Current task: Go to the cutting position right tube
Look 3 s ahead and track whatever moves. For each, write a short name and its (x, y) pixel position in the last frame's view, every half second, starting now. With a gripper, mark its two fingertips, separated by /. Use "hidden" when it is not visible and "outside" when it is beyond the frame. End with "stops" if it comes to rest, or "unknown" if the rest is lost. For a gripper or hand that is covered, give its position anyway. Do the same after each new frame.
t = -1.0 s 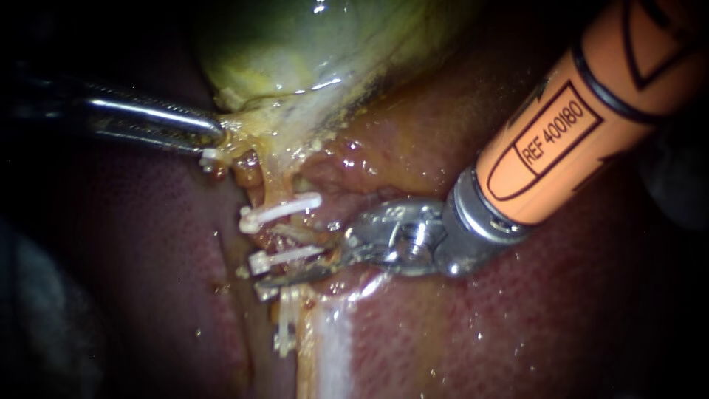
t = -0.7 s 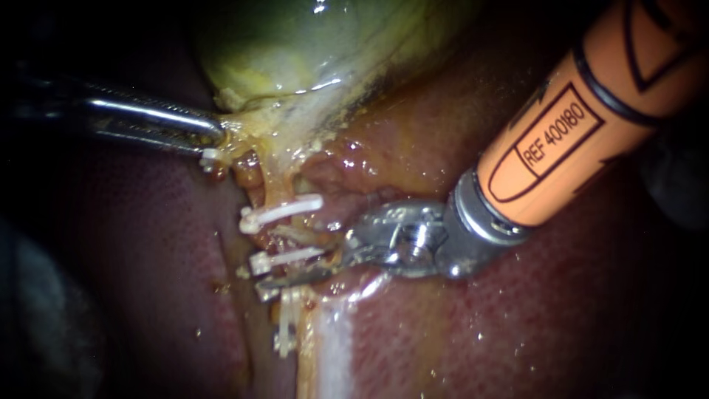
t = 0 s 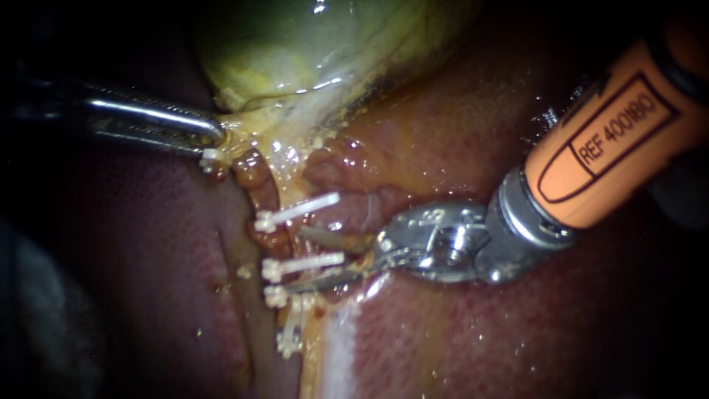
tube with three white clips: (298, 247) (297, 248) (297, 248) (291, 249) (285, 250) (281, 252) (279, 255)
right gripper: (282, 288)/(300, 232) (302, 278)/(317, 222) (294, 266)/(316, 211) (267, 271)/(278, 218) (240, 276)/(240, 224) (219, 282)/(216, 228) (203, 287)/(201, 231)

